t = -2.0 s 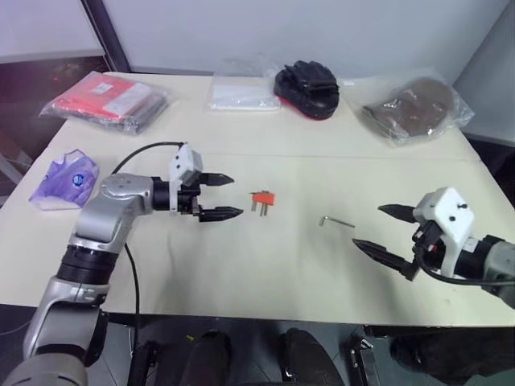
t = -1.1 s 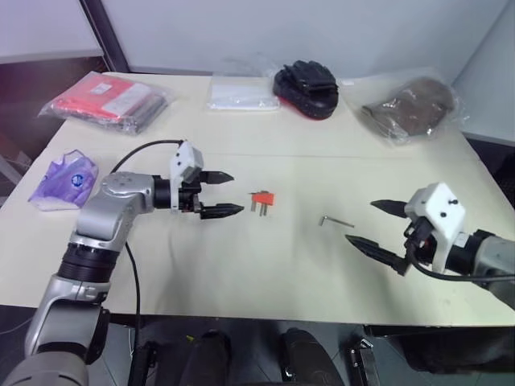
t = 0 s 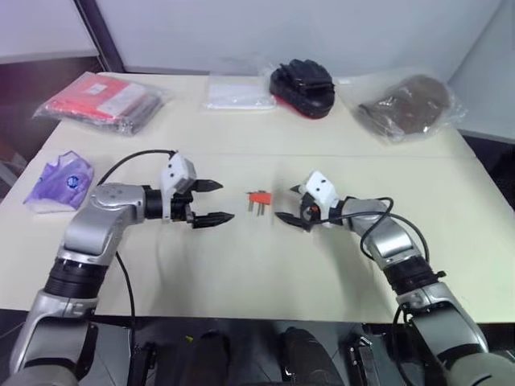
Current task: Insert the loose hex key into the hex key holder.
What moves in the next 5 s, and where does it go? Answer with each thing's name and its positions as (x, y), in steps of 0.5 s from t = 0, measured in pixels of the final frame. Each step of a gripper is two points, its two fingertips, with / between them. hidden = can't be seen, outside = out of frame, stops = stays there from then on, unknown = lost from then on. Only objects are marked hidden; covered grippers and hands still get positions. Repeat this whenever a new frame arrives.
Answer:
orange hex key holder: (259, 200) (251, 200) (245, 200) (245, 201) (245, 201) (245, 201) (271, 175) (265, 164) (262, 164) (267, 162) (266, 162)
left gripper: (224, 187)/(235, 216) (220, 187)/(233, 216) (220, 186)/(233, 215) (221, 184)/(234, 213) (222, 181)/(235, 210) (222, 180)/(236, 209) (237, 165)/(251, 192) (266, 148)/(276, 173) (263, 150)/(272, 168) (266, 161)/(273, 165) (266, 161)/(274, 165)
right gripper: (289, 189)/(274, 213) (273, 184)/(257, 208) (257, 189)/(242, 214) (256, 192)/(245, 211) (256, 195)/(247, 208) (256, 196)/(249, 206) (274, 183)/(282, 170) (276, 173)/(274, 155) (273, 173)/(272, 155) (276, 171)/(276, 148) (288, 181)/(287, 156)

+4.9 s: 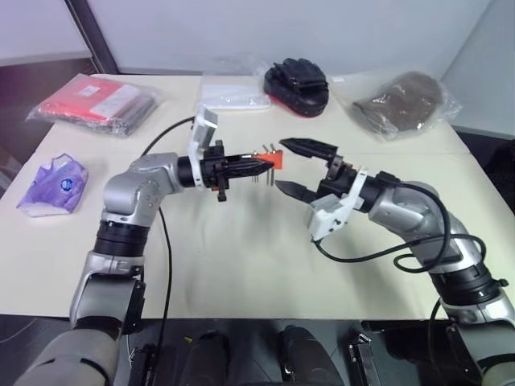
orange hex key holder: (267, 162) (262, 164) (262, 167) (260, 169) (261, 168) (273, 156) (282, 146) stops
silver hex key: (328, 219) (332, 219) (331, 219) (328, 218) (333, 186) (338, 112) (307, 88) (295, 101) (296, 105) stops
left gripper: (267, 161)/(274, 164) (263, 163)/(270, 167) (262, 166)/(269, 170) (261, 169)/(268, 172) (261, 167)/(269, 171) (273, 155)/(281, 159) (282, 146)/(290, 150) stops
right gripper: (274, 182)/(278, 142) (342, 179)/(320, 212) (344, 203)/(325, 228) (325, 207)/(317, 217) (327, 178)/(323, 180) (343, 98)/(339, 99) (314, 67)/(309, 67) (302, 84)/(297, 85) (303, 88)/(298, 88) stops

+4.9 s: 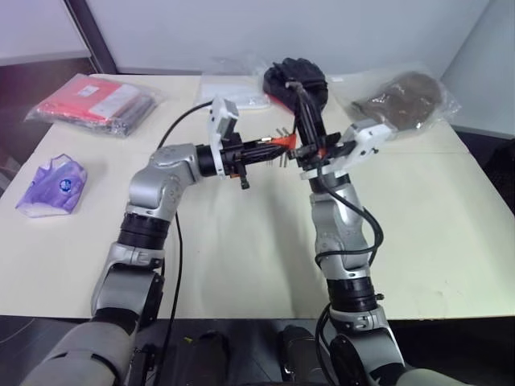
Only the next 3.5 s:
orange hex key holder: (281, 144) (281, 145) (282, 145) (283, 145) (287, 144) (291, 143) (298, 189) (288, 210)
silver hex key: (295, 106) (295, 110) (294, 113) (294, 121) (297, 134) (300, 146) (307, 193) (295, 212)
left gripper: (281, 144)/(288, 148) (281, 144)/(288, 148) (281, 145)/(289, 149) (282, 144)/(290, 148) (286, 143)/(293, 147) (290, 142)/(297, 145) (299, 187)/(304, 190) (289, 207)/(294, 210)
right gripper: (302, 88)/(297, 89) (301, 91)/(296, 92) (300, 93)/(295, 95) (303, 102)/(296, 105) (322, 125)/(306, 133) (340, 149)/(315, 161) (380, 182)/(353, 190) (382, 189)/(354, 197)

